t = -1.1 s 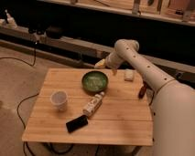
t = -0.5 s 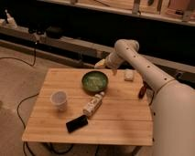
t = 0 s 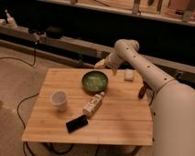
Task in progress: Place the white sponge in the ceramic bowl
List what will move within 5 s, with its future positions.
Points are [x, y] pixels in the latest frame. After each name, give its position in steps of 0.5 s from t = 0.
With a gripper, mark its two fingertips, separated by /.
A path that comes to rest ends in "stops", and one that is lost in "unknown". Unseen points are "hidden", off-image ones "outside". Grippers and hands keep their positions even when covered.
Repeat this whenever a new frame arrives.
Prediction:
robot's right gripper: [113, 76]/[97, 70] [113, 76]/[97, 70] [113, 76]/[97, 70] [126, 78]/[110, 73] [131, 79]/[114, 74] [134, 75]/[116, 74] [133, 72]/[116, 71] [135, 73]/[118, 72] [138, 72]/[121, 71] [138, 72]/[122, 72] [138, 73]/[122, 74]

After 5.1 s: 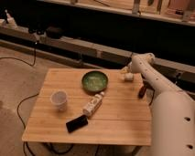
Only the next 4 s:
white sponge: [129, 75] [129, 75] [129, 75] [129, 75] [128, 75] [123, 70] [111, 66] [100, 68] [99, 71]
robot's right gripper: [138, 74]/[122, 75] [139, 76]/[123, 77] [140, 78]/[124, 77] [137, 78]/[124, 77] [130, 79]/[126, 79] [126, 73]/[126, 73] [115, 68]/[114, 68] [105, 70]/[102, 71] [110, 74]/[99, 74]

